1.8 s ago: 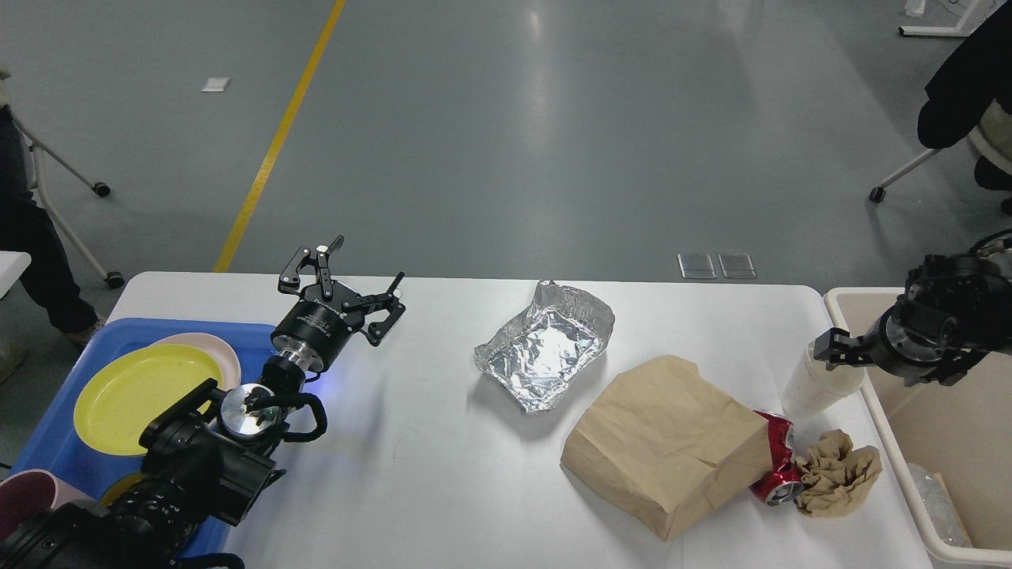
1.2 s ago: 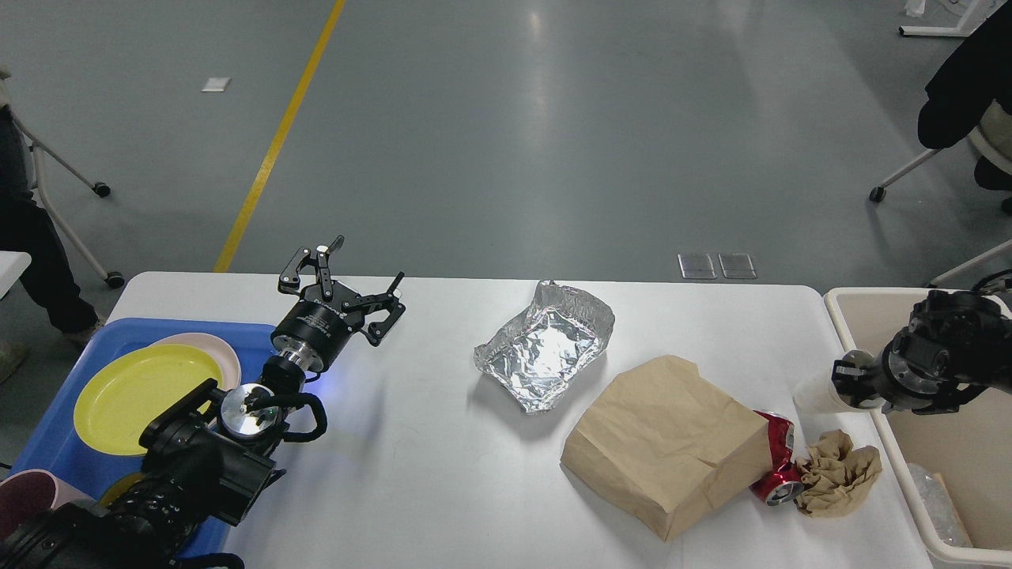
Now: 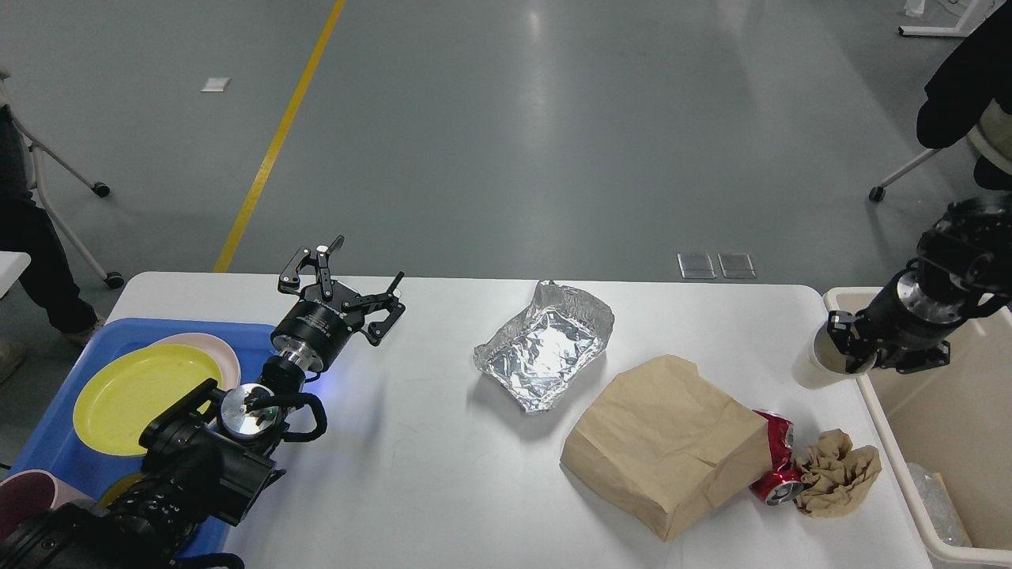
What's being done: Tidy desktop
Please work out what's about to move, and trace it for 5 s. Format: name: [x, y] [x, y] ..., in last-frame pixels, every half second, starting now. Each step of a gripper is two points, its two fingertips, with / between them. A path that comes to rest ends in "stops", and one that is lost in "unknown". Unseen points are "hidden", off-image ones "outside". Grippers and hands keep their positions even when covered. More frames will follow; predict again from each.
white paper cup: [824, 357] [902, 187] hidden hidden hidden [984, 400] [941, 431] [906, 457] stops
robot's right gripper: [857, 361]/[857, 361] [930, 191]/[930, 191] outside outside outside outside [1000, 397]/outside [968, 374]/outside [940, 303]/outside [771, 234]/[845, 252] [620, 273]/[685, 285]

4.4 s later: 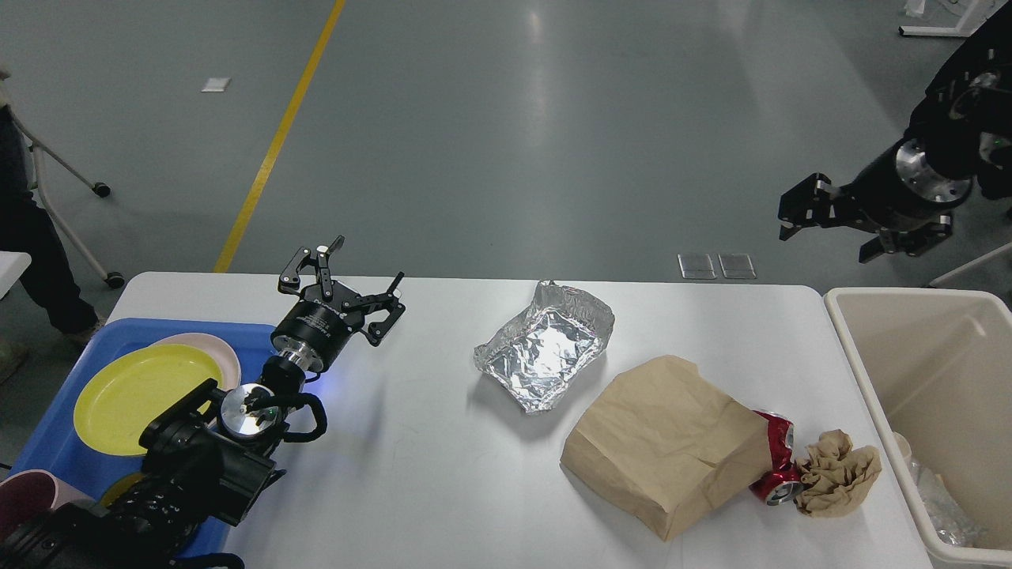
aluminium foil tray: [546, 346] [546, 346] [546, 346] [546, 346] [546, 346] [546, 346] [546, 346] [555, 353] [571, 326] [619, 319] [669, 315]
robot's right gripper: [790, 238]/[864, 258] [628, 267]/[694, 279] [622, 295]/[681, 314] [626, 303]/[675, 333] [604, 308]/[647, 344] [578, 338]/[618, 371] [580, 377]/[588, 384] [585, 386]/[585, 386] [595, 364]/[595, 364] [658, 346]/[658, 346] [714, 330]/[714, 330]

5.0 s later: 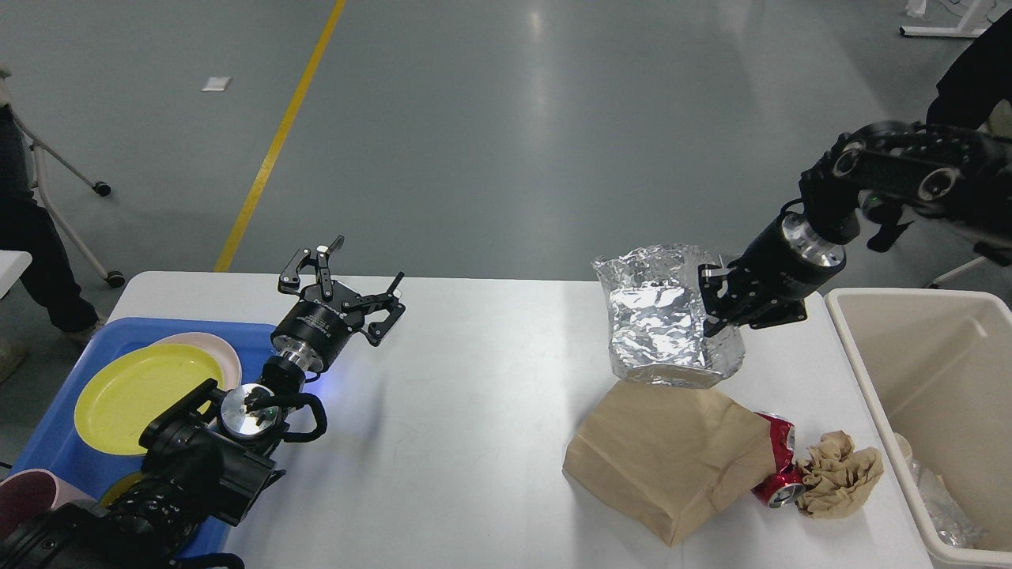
aluminium foil tray: [667, 316] [822, 257] [977, 198] [996, 273] [979, 363] [944, 406] [899, 438] stops
robot's right gripper: [713, 332]/[713, 332] [944, 208]/[944, 208] outside outside outside outside [1001, 363]/outside outside outside [964, 420]/outside [853, 450]/[932, 489]

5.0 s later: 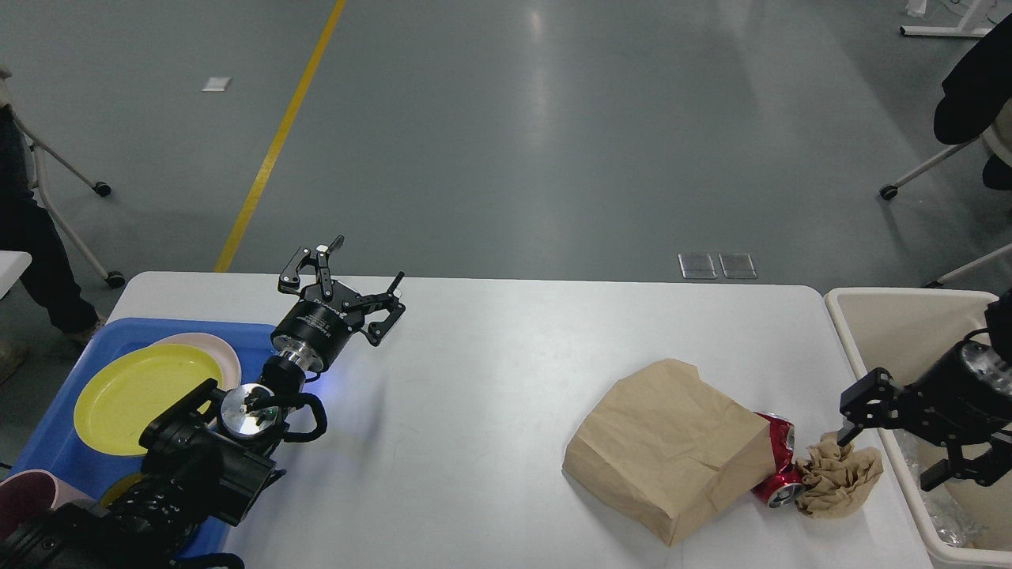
crumpled brown paper ball: [837, 476] [837, 476] [837, 476] [837, 476] [837, 477] [844, 478] [868, 455] [913, 392] [996, 235] hidden hidden
robot's right gripper: [850, 450]/[929, 489] [804, 439]/[874, 472] [838, 444]/[910, 479] [841, 462]/[912, 499] [855, 451]/[910, 482] [865, 481]/[865, 481] [867, 470]/[867, 470] [928, 369]/[928, 369] outside outside outside

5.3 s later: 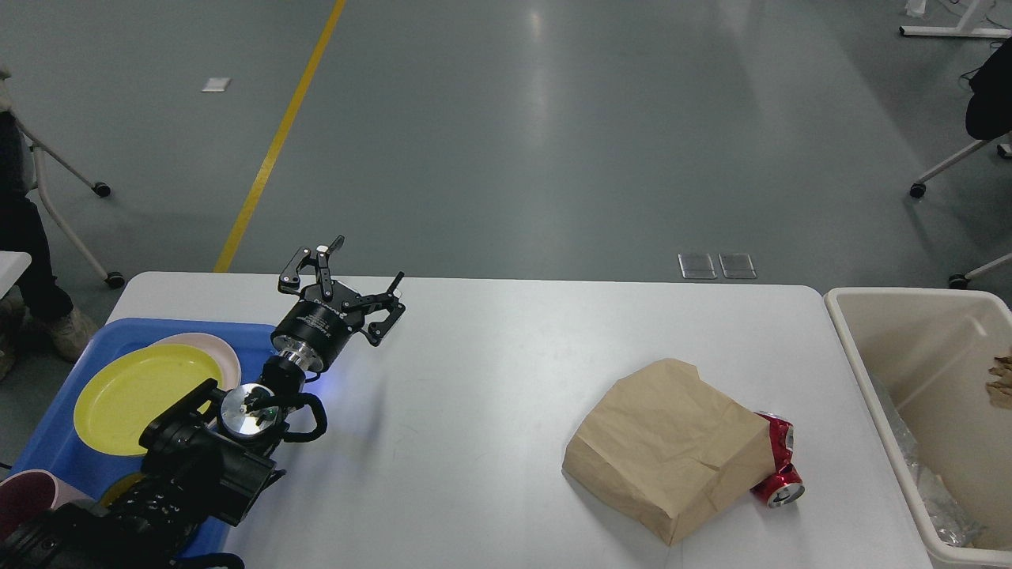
crumpled brown paper ball: [1010, 382] [932, 425] [920, 446] stops
brown paper bag: [669, 449] [669, 449] [669, 449] [669, 449] [669, 449] [669, 449] [669, 449] [666, 451] [659, 456] [651, 462] [659, 455]
robot's right gripper: outside outside [983, 340]/outside [883, 322]/[960, 354] [779, 318]/[857, 335] [715, 425]/[788, 434] [726, 444]/[798, 460] [721, 423]/[789, 441] [721, 425]/[784, 445] [736, 463]/[736, 463] [739, 449]/[739, 449]

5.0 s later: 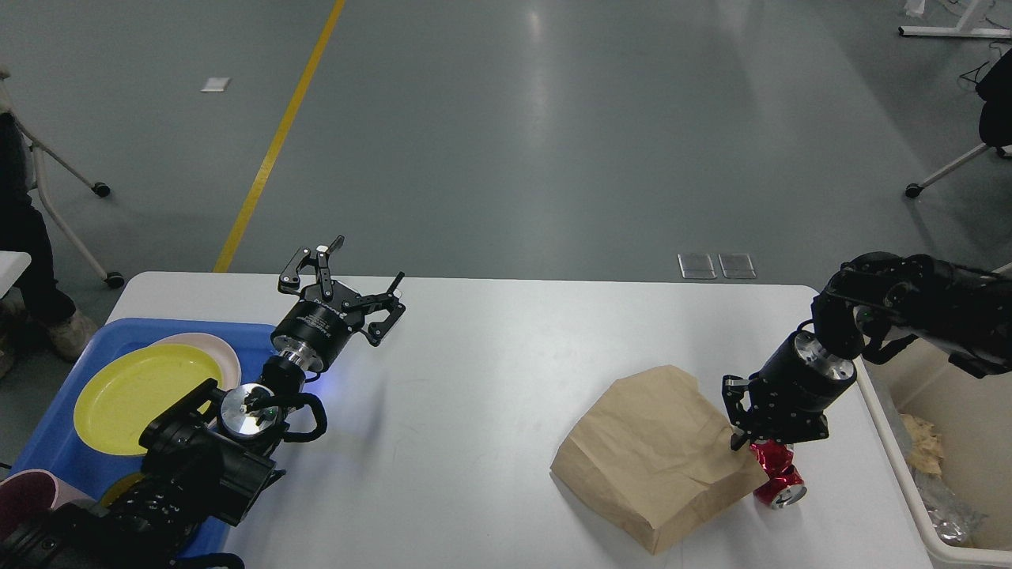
brown paper bag: [658, 457] [710, 341] [805, 167] [965, 201] [1010, 284] [1001, 391] [983, 427] [969, 461] [960, 482] stops
robot's right gripper: [738, 450]/[738, 450] [769, 324]/[769, 324] [895, 153]/[895, 153] outside outside outside [970, 377]/outside [922, 332]/[1005, 333] [821, 332]/[893, 311] [743, 410]/[806, 389] [762, 439]/[827, 428]

